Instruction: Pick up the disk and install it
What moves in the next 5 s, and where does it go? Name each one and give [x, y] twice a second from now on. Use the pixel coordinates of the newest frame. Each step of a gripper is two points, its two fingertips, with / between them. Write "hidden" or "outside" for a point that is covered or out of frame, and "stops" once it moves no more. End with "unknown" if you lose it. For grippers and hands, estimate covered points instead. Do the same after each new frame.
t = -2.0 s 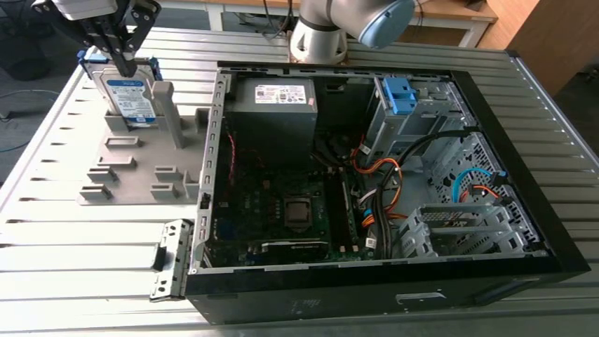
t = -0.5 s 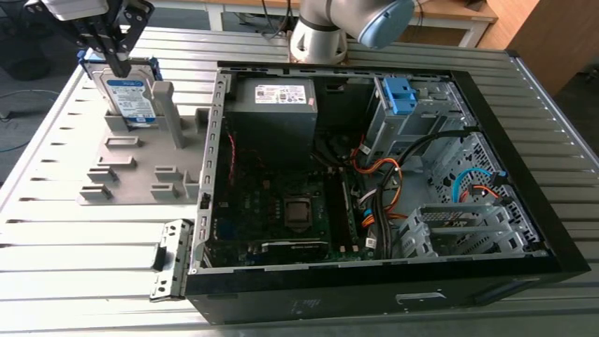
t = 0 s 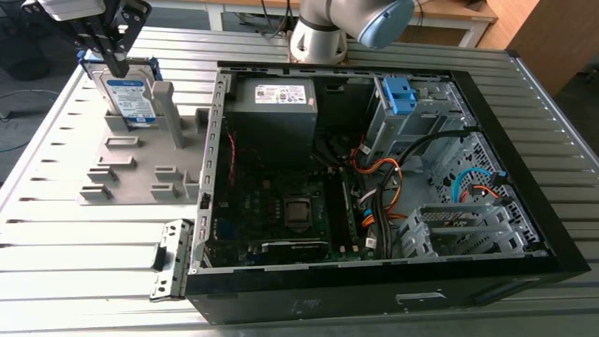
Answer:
gripper: [127, 75]/[127, 75] [126, 76]/[125, 75] [124, 76]/[123, 76] [123, 76]/[122, 76] [121, 76]/[120, 76] [120, 76]/[119, 76] [119, 77]/[118, 77] stops

